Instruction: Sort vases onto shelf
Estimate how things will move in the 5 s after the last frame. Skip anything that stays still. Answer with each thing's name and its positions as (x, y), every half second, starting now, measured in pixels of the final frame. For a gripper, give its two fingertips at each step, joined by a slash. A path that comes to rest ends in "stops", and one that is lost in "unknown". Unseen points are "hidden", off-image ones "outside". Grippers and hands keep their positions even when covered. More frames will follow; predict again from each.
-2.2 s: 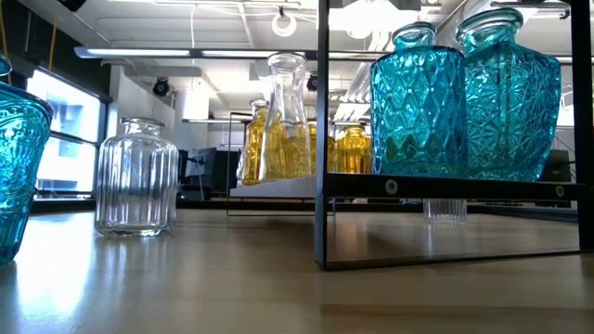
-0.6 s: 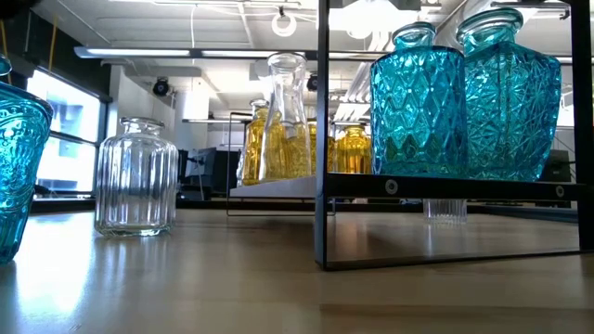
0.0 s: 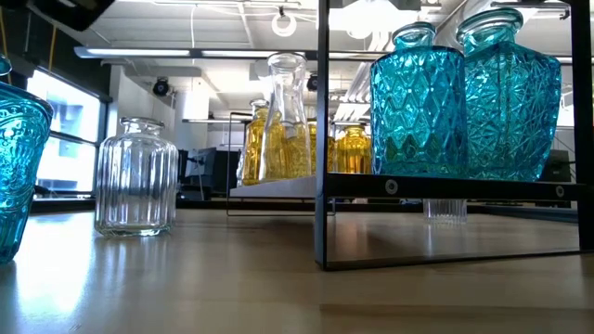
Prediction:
blue medallion glass vase: (4, 163) (0, 161) (5, 161) (8, 161) (8, 161) (6, 163) (19, 164) (36, 164) (46, 163) (54, 160) (95, 114)
robot's left gripper: outside outside (44, 41)/outside outside outside outside outside (29, 92)/outside (31, 86)/outside (40, 80)/(28, 74) (90, 11)/(83, 5)

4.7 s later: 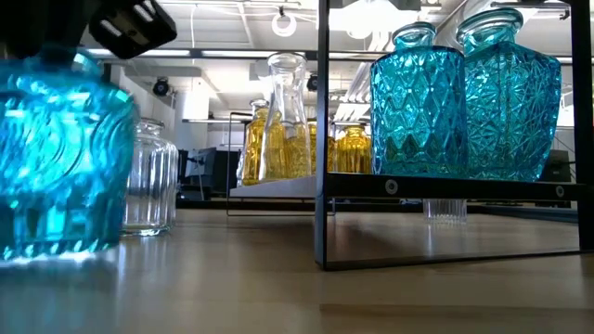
blue medallion glass vase: (58, 160) (124, 94) (200, 82) (255, 104) (292, 88) (313, 76) (333, 75) (338, 86) (337, 88) (329, 93) (328, 93)
robot's left gripper: (48, 62)/(41, 58) (117, 6)/(112, 0) (206, 0)/outside (260, 29)/(258, 26) (286, 11)/(284, 8) (296, 8)/(293, 4) (311, 3)/outside (312, 22)/(310, 19) (312, 30)/(310, 27) (313, 29)/(310, 26) (316, 29)/(307, 18)

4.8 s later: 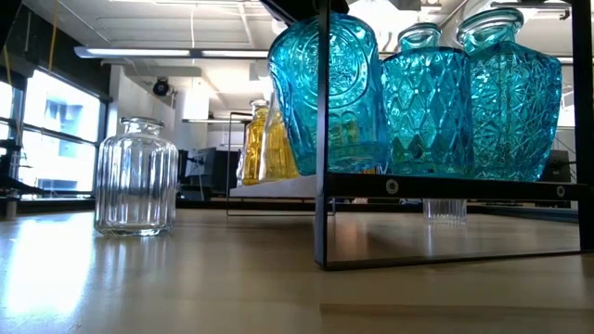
blue medallion glass vase: (329, 91) (327, 96) (324, 100) (324, 100) (324, 100) (325, 100) (333, 98) (338, 96) stops
robot's left gripper: (312, 26)/(308, 21) (326, 27)/(314, 10) (338, 9)/outside (303, 15)/(295, 5) (291, 36)/(291, 36) (267, 72)/(267, 72) (287, 60)/(287, 60) (299, 46)/(299, 46) (300, 60)/(300, 60) outside outside

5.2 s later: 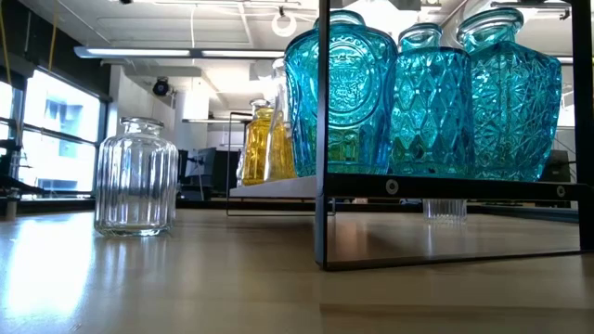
clear ribbed glass vase: (137, 178) (137, 178) (137, 178) (137, 178) (137, 178) (136, 178) (144, 178) (142, 178) (144, 178) (151, 178) (151, 178)
robot's left gripper: (130, 1)/(130, 1) (93, 22)/(93, 22) (107, 71)/(107, 71) (133, 78)/(118, 59) (148, 107)/(124, 87) (142, 131)/(116, 110) (141, 144)/(124, 130) (135, 143)/(127, 136) (160, 104)/(150, 92) (175, 70)/(158, 43) outside

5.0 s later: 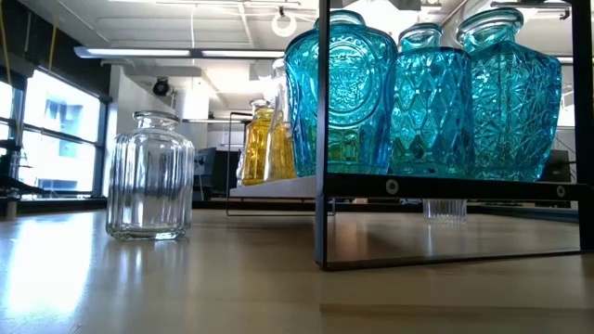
clear ribbed glass vase: (151, 178) (151, 178) (151, 178) (151, 178) (151, 178) (150, 178) (149, 177) (150, 177) (174, 179) (182, 179) (185, 180)
robot's right gripper: outside outside outside outside (156, 66)/(159, 87) (168, 84)/(169, 104) (157, 111)/(160, 129) (165, 131)/(167, 147) (199, 159)/(200, 170) (206, 164)/(207, 173) (206, 172)/(206, 173)

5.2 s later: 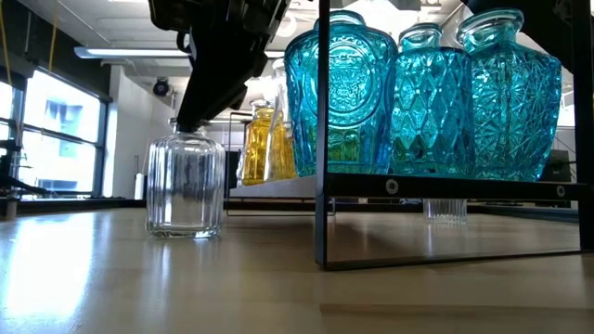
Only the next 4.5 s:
clear ribbed glass vase: (186, 180) (196, 177) (217, 169) (192, 105) (212, 25) (285, 1) (350, 6) (378, 42) hidden hidden
robot's right gripper: (206, 173)/(206, 173) (215, 152)/(215, 152) (232, 118)/(232, 118) (218, 55)/(218, 55) outside outside outside (399, 41)/(399, 41) (444, 66)/(444, 66) (409, 75)/(409, 75)

